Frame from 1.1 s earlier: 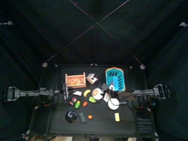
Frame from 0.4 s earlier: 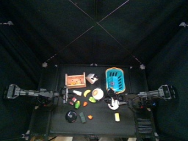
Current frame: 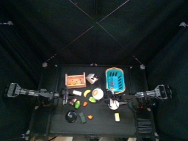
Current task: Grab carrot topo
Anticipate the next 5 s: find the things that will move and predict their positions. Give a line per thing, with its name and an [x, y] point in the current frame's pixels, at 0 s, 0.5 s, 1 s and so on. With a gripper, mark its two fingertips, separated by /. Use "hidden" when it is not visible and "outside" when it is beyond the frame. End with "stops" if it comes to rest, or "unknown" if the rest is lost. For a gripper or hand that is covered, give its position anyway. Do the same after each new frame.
teal basket with orange handles: [115, 80] [115, 80] [115, 80] [115, 81] [111, 79] [114, 79] stops
tan toy bread: [95, 93] [95, 93] [95, 93] [95, 92] [99, 95] [100, 93] [101, 95] [101, 97] stops
robot's left gripper: [77, 95]/[76, 100] [77, 95]/[77, 100] [78, 96]/[78, 101] [78, 96]/[78, 101] [78, 96]/[78, 101] [78, 96]/[78, 101] [78, 96]/[78, 101] [80, 100]/[79, 106] [82, 101]/[81, 106] stops
robot's right gripper: [103, 102]/[103, 97] [101, 99]/[101, 96] [100, 102]/[101, 97] [100, 102]/[101, 97] [101, 101]/[101, 97] [100, 101]/[101, 96] [100, 101]/[100, 96] [99, 106]/[99, 101] [96, 118]/[95, 112] [93, 121]/[92, 114] [91, 121]/[90, 115]

